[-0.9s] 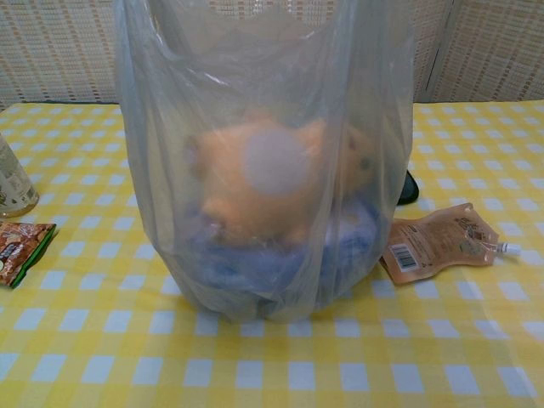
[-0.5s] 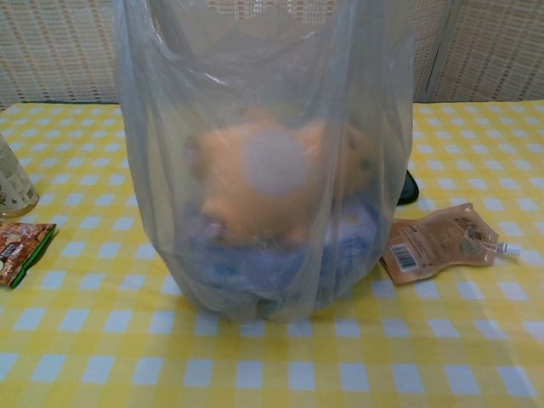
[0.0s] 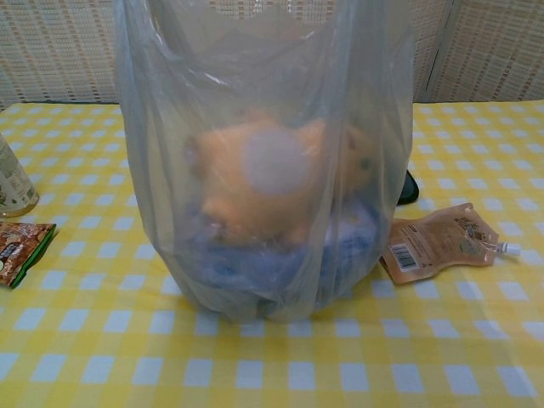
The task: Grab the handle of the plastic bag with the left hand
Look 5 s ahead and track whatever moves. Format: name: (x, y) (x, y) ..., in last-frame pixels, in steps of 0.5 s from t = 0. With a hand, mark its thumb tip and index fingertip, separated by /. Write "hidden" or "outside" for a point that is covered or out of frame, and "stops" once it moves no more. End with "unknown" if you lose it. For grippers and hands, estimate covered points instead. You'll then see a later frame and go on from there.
filled translucent plastic bag: (265, 150) (265, 150) (265, 150) (265, 150) (265, 150) (264, 150) (268, 155) (269, 158) (273, 161) (275, 166) (277, 168)
left robot hand: outside (0, 0)/(0, 25) (0, 0)/(57, 11) (11, 0)/(98, 4) (28, 0)/(132, 0) (54, 0)/(154, 0) (94, 0)/(193, 0) (136, 0)/(233, 0) (178, 0)/(279, 0) (208, 0)/(306, 0) (240, 0)/(336, 0)

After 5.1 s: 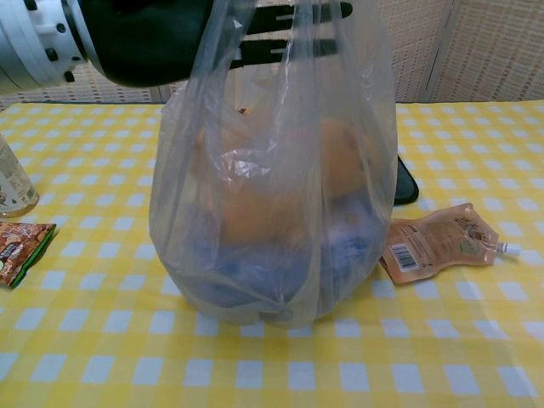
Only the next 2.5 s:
filled translucent plastic bag: (277, 168) (280, 171) (288, 172) (288, 164) (277, 159) (268, 161)
left robot hand: (246, 0)/(342, 0) (276, 0)/(372, 0) (310, 0)/(411, 0) (311, 0)/(411, 0) (278, 0)/(366, 0) (255, 0)/(327, 0)

